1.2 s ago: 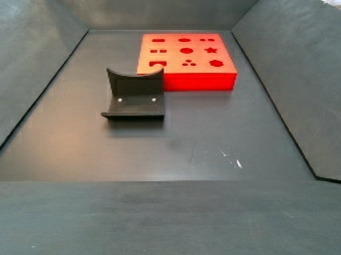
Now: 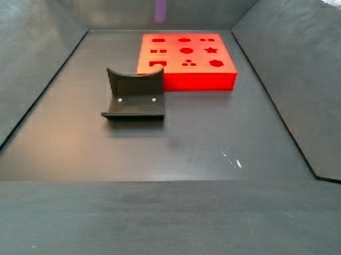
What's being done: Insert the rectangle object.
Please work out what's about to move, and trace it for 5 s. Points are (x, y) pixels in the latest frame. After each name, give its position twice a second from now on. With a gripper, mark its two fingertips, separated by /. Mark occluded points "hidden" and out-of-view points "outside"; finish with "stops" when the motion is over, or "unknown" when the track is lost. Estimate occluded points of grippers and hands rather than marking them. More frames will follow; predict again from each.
purple rectangular peg: (160, 3) (154, 7) (152, 10) (156, 12) (156, 11) (153, 15) (153, 16) (154, 17) (157, 17) (159, 21) (159, 22)
robot gripper: outside outside (155, 1)/(155, 0) (157, 3)/(157, 2) (156, 3)/(156, 2) (152, 8)/(152, 6) (151, 9)/(152, 8) (153, 11)/(153, 9) (156, 11)/(157, 9) (158, 15)/(159, 14) (158, 16)/(159, 15)

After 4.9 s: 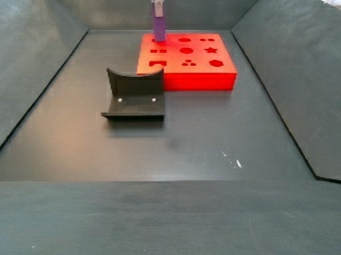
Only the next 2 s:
purple rectangular peg: (159, 22) (156, 27) (156, 32) (159, 34) (161, 37)
robot gripper: (159, 16)/(159, 14) (156, 22)/(156, 21) (156, 28)/(156, 26) (158, 31)/(159, 29) (161, 34)/(161, 32)

